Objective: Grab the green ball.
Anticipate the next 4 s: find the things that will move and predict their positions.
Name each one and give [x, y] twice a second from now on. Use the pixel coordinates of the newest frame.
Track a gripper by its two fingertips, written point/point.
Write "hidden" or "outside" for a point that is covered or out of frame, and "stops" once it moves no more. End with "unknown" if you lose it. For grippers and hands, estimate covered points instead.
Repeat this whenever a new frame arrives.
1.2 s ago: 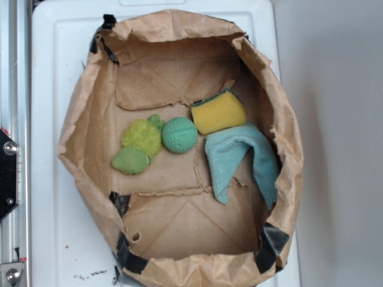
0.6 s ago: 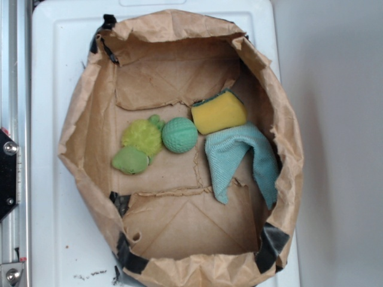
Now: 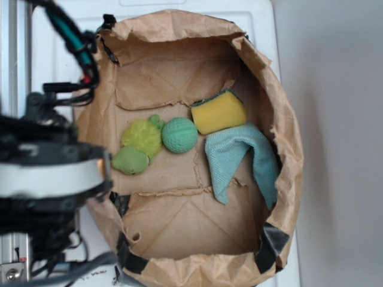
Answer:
yellow sponge: [219, 112] [219, 112] hidden [219, 112] [223, 112] stops
green plush toy: [138, 145] hidden [138, 145] [138, 145] hidden hidden hidden hidden [124, 170]
black robot gripper: [53, 123]/[48, 236] [154, 99]/[150, 199] [190, 100]/[187, 190] [188, 104]/[185, 186] [196, 104]/[191, 178] [200, 106]/[193, 167] [193, 116]/[185, 157] [176, 132]/[170, 170] [148, 150]/[145, 191]

